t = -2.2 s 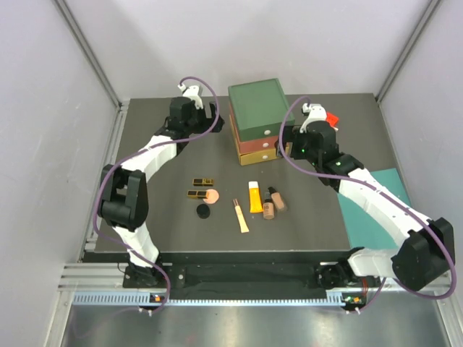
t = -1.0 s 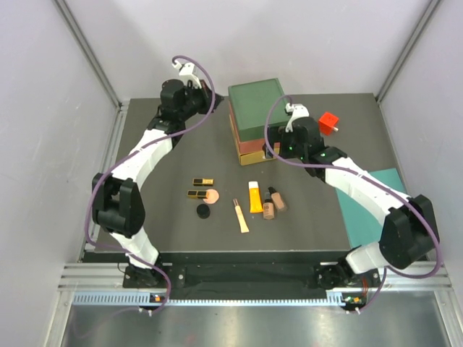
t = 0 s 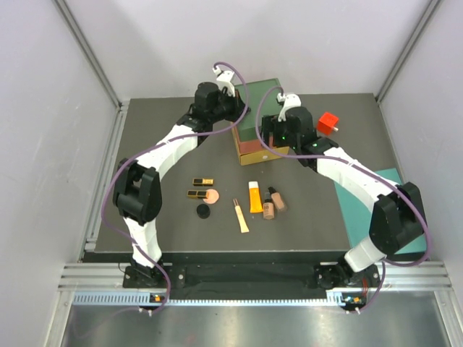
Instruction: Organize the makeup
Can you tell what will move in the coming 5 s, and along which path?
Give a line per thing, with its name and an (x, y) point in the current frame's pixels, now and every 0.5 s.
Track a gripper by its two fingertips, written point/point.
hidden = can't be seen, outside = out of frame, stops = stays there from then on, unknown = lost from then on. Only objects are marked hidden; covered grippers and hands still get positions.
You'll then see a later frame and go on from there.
green drawer with white knob: (260, 116) (260, 116) (260, 115) (260, 115) (262, 117) (265, 125) (268, 133) stops
robot's right gripper: (260, 136)/(280, 132) (258, 136)/(273, 133) (263, 133)/(274, 131) (266, 130)/(270, 130) (266, 131)/(270, 131) (271, 140)/(275, 140) (276, 153)/(280, 153) (275, 161)/(289, 159) (277, 185)/(290, 181) (274, 199)/(286, 195) (274, 204)/(283, 201)

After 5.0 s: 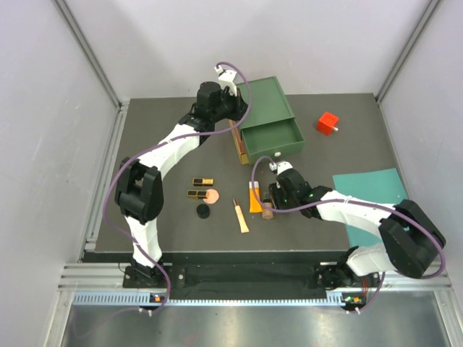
foundation bottle with black cap: (276, 199) (271, 197) (261, 182) (251, 151) hidden hidden hidden hidden (252, 146) stops
foundation bottle with black cap: (267, 206) (266, 206) (265, 206) (273, 206) (276, 205) (275, 206) (270, 206) stops
robot's right gripper: (275, 205)/(283, 202) (276, 206)/(281, 203) (265, 192)/(271, 188) (250, 156)/(256, 153) (259, 138)/(265, 133) (258, 144)/(263, 139) (260, 144)/(271, 134) (261, 139)/(277, 128) (263, 180)/(277, 172) (266, 206)/(278, 200) (268, 212)/(276, 208)

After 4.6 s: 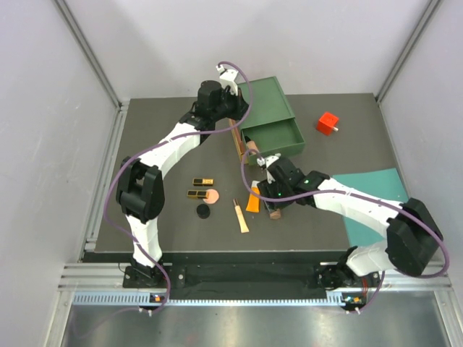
foundation bottle with black cap: (273, 206) (271, 206) (269, 205) (262, 185) (252, 160) (255, 142) hidden hidden (263, 145) stops
robot's right gripper: (266, 207)/(279, 201) (268, 212)/(275, 208) (269, 210)/(273, 208) (264, 193)/(268, 189) (255, 162)/(260, 158) (263, 151)/(267, 146) (267, 139)/(272, 134) (265, 142)/(276, 130) (261, 140)/(279, 124) (253, 170)/(267, 159) (243, 202)/(249, 197)

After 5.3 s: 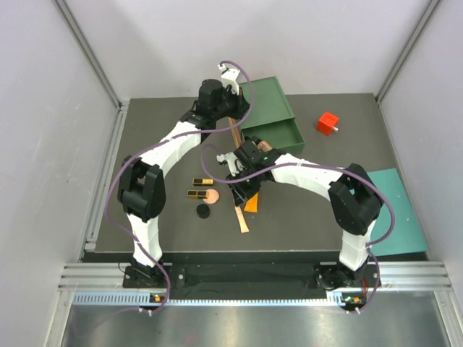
slim beige tube: (241, 216) (241, 216) (243, 216) (250, 218) (252, 194) (268, 156) hidden hidden hidden hidden hidden
robot's right gripper: (237, 205)/(241, 201) (233, 210)/(238, 204) (236, 210)/(237, 208) (240, 210)/(240, 210) (246, 193)/(246, 193) (260, 145)/(260, 145) (269, 128)/(270, 127) (267, 125)/(267, 124) (264, 123)/(266, 120) (263, 130)/(277, 113) (251, 148)/(272, 132)

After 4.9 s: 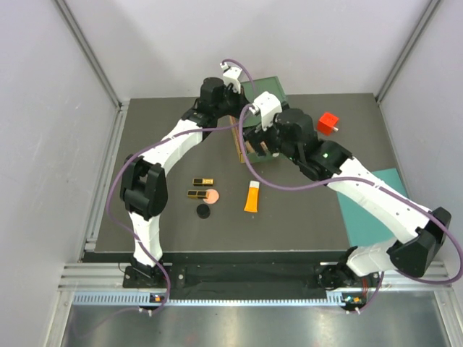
orange tube with white cap: (252, 197) (252, 197) (251, 197) (247, 194) (242, 194) (243, 197) (240, 182) hidden hidden hidden hidden
robot's right gripper: (254, 140)/(276, 123) (250, 197)/(266, 184) (248, 217)/(262, 203) (238, 209)/(253, 195) (241, 200)/(245, 196) (245, 210)/(248, 206) (241, 185)/(244, 180) (254, 153)/(257, 147) (270, 131)/(274, 126) (269, 139)/(284, 119) (271, 131)/(282, 123)

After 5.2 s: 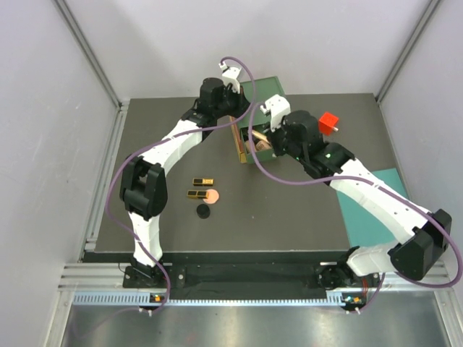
green drawer with white knob: (268, 135) (268, 135) (265, 128) (261, 116) stops
robot's right gripper: (269, 137)/(272, 135) (266, 167)/(266, 167) (267, 158)/(267, 158) (262, 135)/(262, 135) (259, 146)/(269, 142) (264, 146)/(275, 146) (267, 145)/(275, 147) (263, 141)/(270, 144) stops

